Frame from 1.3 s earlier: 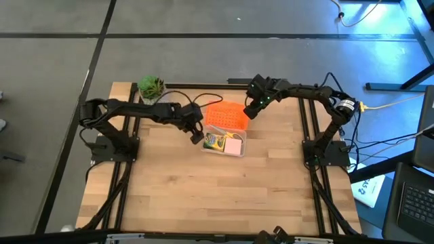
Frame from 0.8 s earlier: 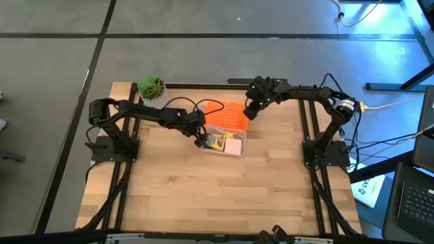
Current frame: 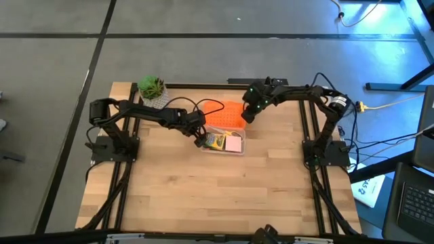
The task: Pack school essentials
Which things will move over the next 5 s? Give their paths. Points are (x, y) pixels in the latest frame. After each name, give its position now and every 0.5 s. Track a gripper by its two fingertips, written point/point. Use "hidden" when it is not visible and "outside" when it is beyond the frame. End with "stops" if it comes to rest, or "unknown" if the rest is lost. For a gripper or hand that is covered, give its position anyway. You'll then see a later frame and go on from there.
robot's left gripper: (195, 129)/(204, 140) (195, 129)/(204, 139) (195, 129)/(204, 139) (194, 130)/(203, 141) (188, 124)/(199, 134) (172, 110)/(185, 118) (177, 110)/(190, 117) (182, 112)/(194, 119) (184, 112)/(196, 120) (188, 111)/(198, 121) (191, 109)/(199, 122)
robot's right gripper: (245, 113)/(245, 113) (243, 113)/(243, 112) (241, 113)/(241, 113) (241, 113)/(241, 113) (240, 111)/(240, 111) (240, 110)/(241, 110) (241, 112)/(241, 112) (239, 111)/(239, 110) (236, 109)/(237, 109) stops

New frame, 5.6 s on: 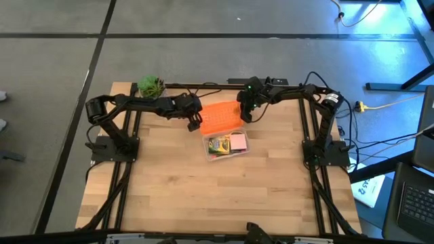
clear pencil box with orange lid: (223, 130) (224, 132) (226, 135) (229, 142) (232, 147) (232, 147) (227, 147) (222, 144) (220, 135) stops
robot's left gripper: (193, 106)/(199, 120) (196, 105)/(200, 120) (200, 108)/(202, 124) (206, 118)/(206, 135) (208, 130)/(210, 147) (216, 132)/(218, 151) (214, 137)/(216, 155) (204, 138)/(207, 156) (192, 132)/(197, 150) (192, 144)/(194, 162) (189, 150)/(192, 167)
robot's right gripper: (234, 112)/(234, 112) (235, 111)/(235, 111) (236, 114)/(236, 114) (238, 116)/(238, 116) (244, 114)/(244, 114) (247, 131)/(247, 130) (243, 147)/(243, 147) (234, 147)/(234, 147) (231, 135)/(231, 135) (235, 123)/(235, 123) (239, 115)/(239, 115)

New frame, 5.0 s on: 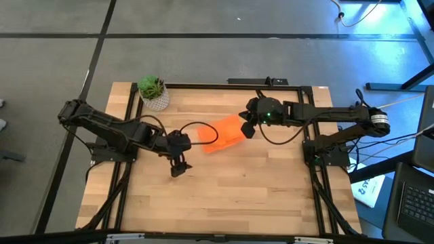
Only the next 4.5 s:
robot's left gripper: (189, 150)/(192, 167) (175, 144)/(177, 151) (150, 118)/(150, 118) (140, 115)/(140, 115) (149, 121)/(149, 121) (164, 133)/(164, 133) (170, 137)/(170, 137) stops
robot's right gripper: (239, 115)/(239, 115) (240, 115)/(241, 115) (266, 113)/(266, 113) (279, 120)/(279, 120) (284, 124)/(284, 124) (275, 133)/(274, 132) stops

